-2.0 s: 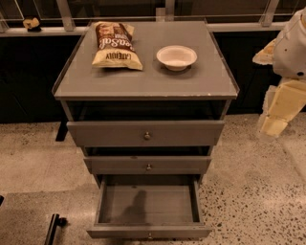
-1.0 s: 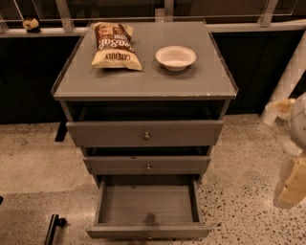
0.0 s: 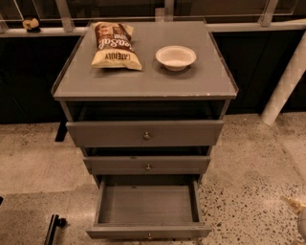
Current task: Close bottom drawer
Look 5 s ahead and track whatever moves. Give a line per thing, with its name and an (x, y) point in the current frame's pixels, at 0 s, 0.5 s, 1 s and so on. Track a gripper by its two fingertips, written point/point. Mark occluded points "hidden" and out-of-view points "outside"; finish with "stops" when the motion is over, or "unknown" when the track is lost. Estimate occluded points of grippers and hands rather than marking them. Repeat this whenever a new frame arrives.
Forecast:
robot gripper: (282, 198)/(297, 243) (276, 209)/(281, 243) (262, 228)/(268, 243) outside outside outside outside outside outside outside outside

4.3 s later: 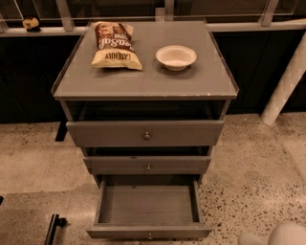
robot gripper: outside outside outside outside outside (176, 240)/(171, 243) (173, 235)/(167, 243) (172, 232)/(161, 243) (172, 230)/(157, 243) (171, 227)/(155, 243) (170, 225)/(153, 243)

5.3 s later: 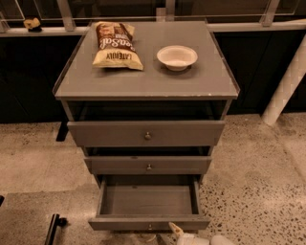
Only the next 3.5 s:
gray wooden drawer with knob: (149, 202) (150, 198) (150, 195) (150, 194) (150, 190) (150, 185) (150, 181) (149, 180)
robot gripper: (169, 223)/(152, 243) (167, 216)/(149, 243) (164, 212)/(146, 243) (163, 210)/(145, 242) (164, 205)/(144, 236) (162, 200)/(141, 227) (159, 195)/(138, 221) (157, 191)/(135, 215)

